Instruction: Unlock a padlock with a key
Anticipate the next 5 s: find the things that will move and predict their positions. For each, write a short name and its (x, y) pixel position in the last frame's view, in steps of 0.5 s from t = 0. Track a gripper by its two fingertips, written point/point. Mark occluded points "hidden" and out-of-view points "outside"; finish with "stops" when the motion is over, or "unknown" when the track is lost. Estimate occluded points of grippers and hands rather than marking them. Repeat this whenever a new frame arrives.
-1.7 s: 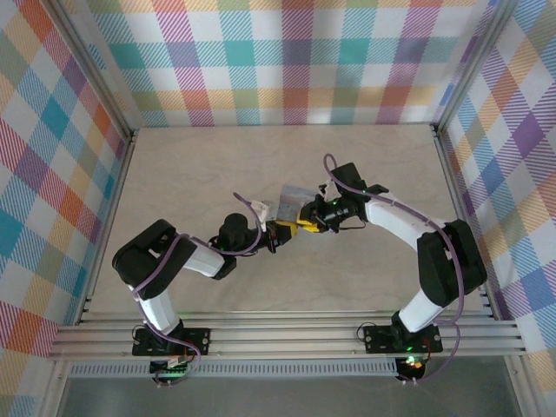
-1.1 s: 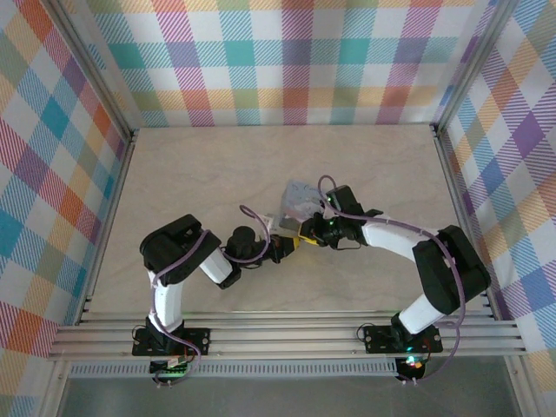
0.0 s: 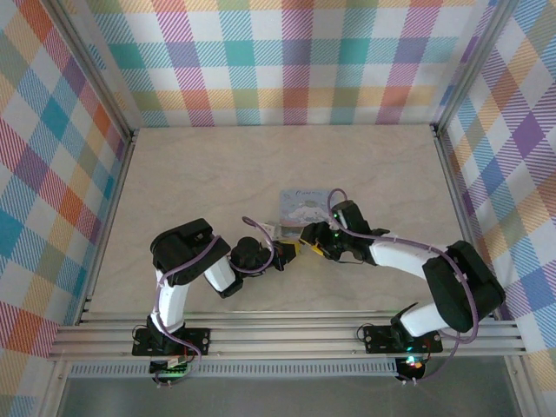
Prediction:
robot's left gripper: (299, 245)/(299, 245) (300, 245)/(300, 245) (298, 246)/(298, 246) (299, 247)/(299, 247) (299, 245)/(299, 245) (298, 244)/(298, 244) (298, 240)/(301, 242) (291, 237)/(297, 239) (296, 244)/(300, 246) (300, 243)/(300, 243) (301, 236)/(301, 236)
robot's right gripper: (303, 234)/(313, 242) (300, 229)/(310, 238) (296, 228)/(307, 236) (296, 231)/(306, 238) (301, 233)/(305, 236) (300, 234)/(303, 236) (300, 234)/(304, 237) (301, 234)/(304, 237) (301, 234)/(304, 237) (302, 234)/(305, 236) (302, 227)/(305, 230)

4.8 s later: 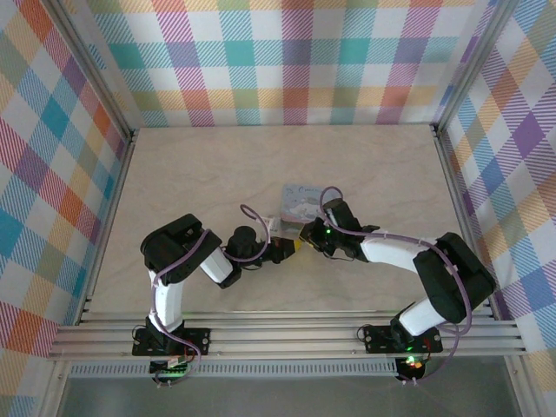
robot's left gripper: (300, 242)/(300, 242) (303, 239)/(303, 239) (308, 249)/(308, 249) (311, 252)/(311, 252) (302, 240)/(302, 240) (304, 243)/(304, 243) (304, 242)/(304, 242) (304, 242)/(304, 242) (302, 242)/(302, 242) (291, 240)/(297, 242) (290, 246)/(295, 248)
robot's right gripper: (302, 233)/(305, 235) (303, 228)/(306, 231) (307, 238)/(310, 240) (302, 242)/(315, 250) (315, 242)/(329, 252) (310, 239)/(323, 251) (307, 233)/(318, 244) (305, 232)/(312, 239) (305, 233)/(309, 236) (306, 234)/(310, 238) (300, 236)/(304, 240)

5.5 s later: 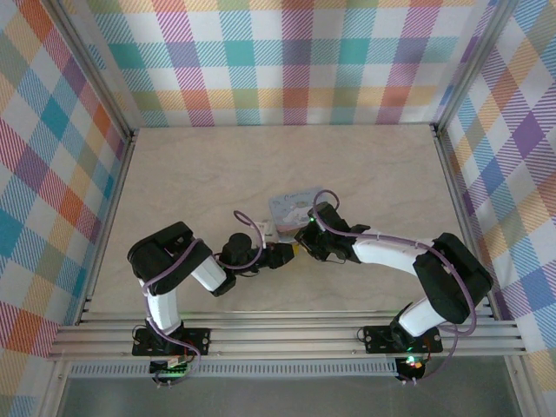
robot's left gripper: (294, 245)/(298, 246) (297, 245)/(297, 245) (298, 241)/(298, 241) (295, 242)/(295, 242) (294, 242)/(296, 243) (299, 247)/(299, 247) (302, 254)/(302, 254) (295, 246)/(295, 246) stops
robot's right gripper: (298, 236)/(302, 240) (299, 236)/(303, 240) (299, 232)/(302, 237) (294, 234)/(298, 239) (292, 236)/(296, 240) (295, 238)/(300, 242) (298, 247)/(306, 251) (301, 240)/(314, 248) (307, 245)/(317, 255) (303, 237)/(312, 248) (303, 237)/(312, 246)

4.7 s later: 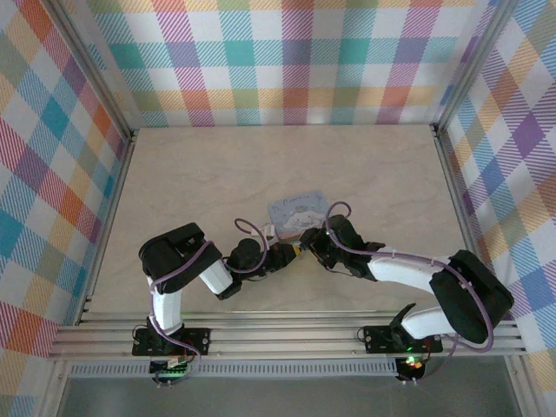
light blue cartoon tin box: (299, 218) (298, 218) (298, 217) (298, 216) (304, 218) (306, 222) (301, 223) (297, 218) (296, 215) (292, 215) (286, 217)
robot's left gripper: (299, 248)/(299, 248) (299, 248)/(299, 248) (298, 247)/(298, 247) (297, 246)/(300, 245) (290, 242)/(294, 241) (282, 237)/(286, 236) (267, 235)/(271, 233) (250, 237)/(256, 236) (243, 253)/(251, 252) (228, 250)/(238, 250) (231, 254)/(241, 254)
robot's right gripper: (304, 235)/(312, 244) (302, 236)/(310, 245) (301, 237)/(305, 240) (305, 239)/(309, 242) (310, 244)/(315, 246) (316, 243)/(322, 243) (299, 245)/(303, 242) (294, 236)/(297, 232) (294, 237)/(296, 232) (285, 226)/(286, 221) (289, 238)/(290, 232)

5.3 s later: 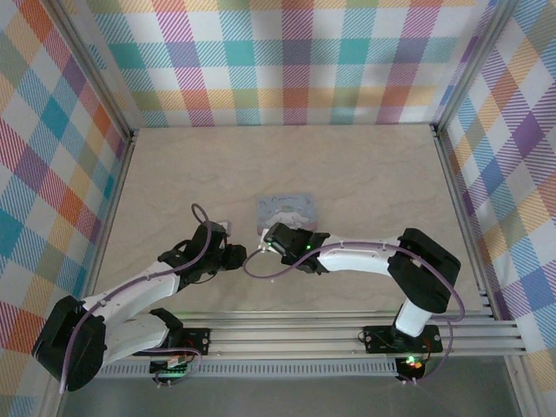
robot's left gripper: (234, 252)/(244, 252) (244, 244)/(252, 243) (248, 238)/(255, 237) (248, 239)/(255, 238) (238, 230)/(253, 229) (193, 219)/(224, 215) (189, 228)/(221, 228) (204, 220)/(235, 220) (208, 220)/(238, 220) (208, 208)/(239, 209) (194, 195)/(226, 202)
robot's right gripper: (292, 239)/(293, 233) (295, 242)/(297, 236) (301, 246)/(303, 242) (300, 242)/(300, 241) (288, 231)/(289, 231) (248, 194)/(249, 193) (255, 166)/(256, 165) (282, 156)/(283, 156) (289, 162)/(296, 160) (297, 149)/(314, 145) (345, 197)/(377, 191)

